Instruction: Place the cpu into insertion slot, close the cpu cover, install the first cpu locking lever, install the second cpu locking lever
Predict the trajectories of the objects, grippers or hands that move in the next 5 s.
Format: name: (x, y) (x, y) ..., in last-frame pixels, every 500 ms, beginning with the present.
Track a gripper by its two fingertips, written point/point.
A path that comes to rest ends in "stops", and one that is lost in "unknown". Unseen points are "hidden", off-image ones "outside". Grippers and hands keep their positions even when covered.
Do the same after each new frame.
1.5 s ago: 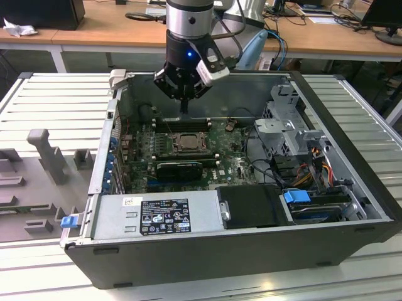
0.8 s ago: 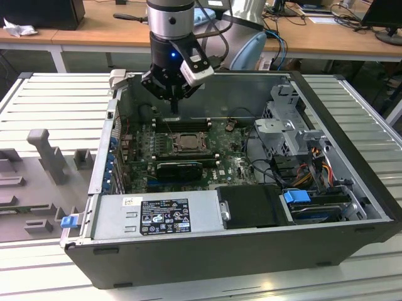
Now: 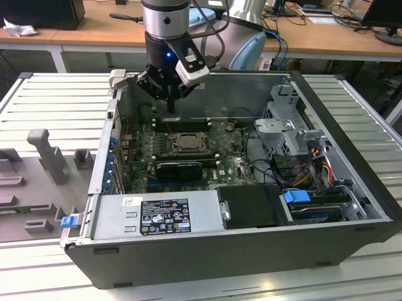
gripper: (171, 113)/(171, 113) (170, 113)/(170, 113) (170, 113)/(170, 113) (169, 113)/(169, 113) (164, 113)/(163, 113) (158, 115)/(157, 115) (157, 118)/(157, 118) (161, 118)/(161, 118) (162, 118)/(162, 118) (164, 118)/(164, 118) (166, 119)/(166, 119)

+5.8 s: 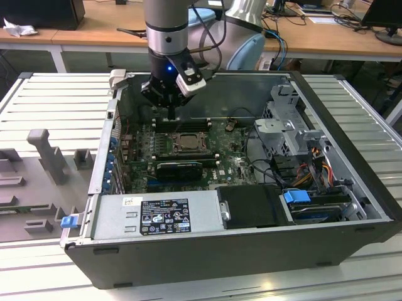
first metal CPU locking lever: (178, 125) (180, 126) (182, 126) (184, 127) stops
gripper: (172, 119)/(172, 119) (174, 119)/(174, 119) (176, 119)/(176, 119) (177, 119)/(177, 119) (180, 119)/(180, 119) (181, 119)/(181, 119) (183, 120)/(183, 120) (184, 120)/(184, 120) (186, 121)/(186, 121) stops

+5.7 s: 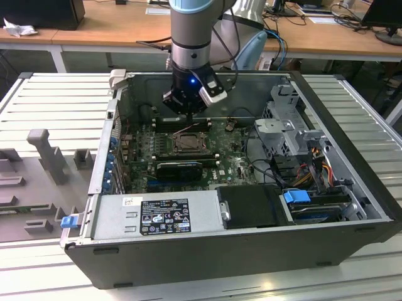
gripper: (189, 124)/(189, 124) (190, 125)/(190, 125) (193, 127)/(192, 127) (194, 129)/(193, 129) stops

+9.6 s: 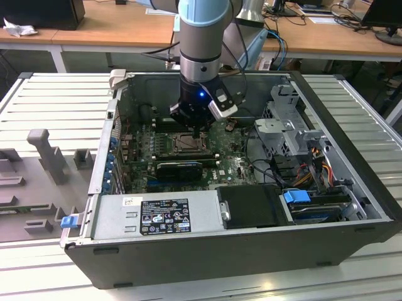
gripper: (196, 137)/(196, 137) (196, 137)/(196, 137) (197, 132)/(196, 132) (197, 133)/(197, 133) (197, 134)/(197, 134) (197, 136)/(197, 136) (198, 141)/(198, 141) (197, 146)/(197, 146) (191, 146)/(190, 146) stops

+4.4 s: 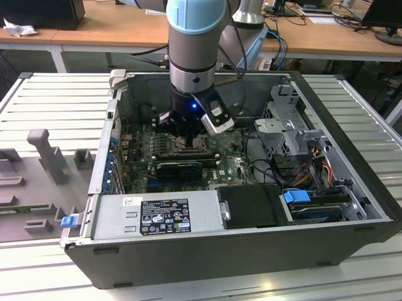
gripper: (189, 145)/(189, 145) (189, 146)/(188, 146) (188, 147)/(188, 147) (188, 147)/(188, 147) (188, 149)/(187, 149) (183, 151)/(183, 151) (179, 151)/(179, 151) (176, 151)/(176, 151) (174, 152)/(173, 152) stops

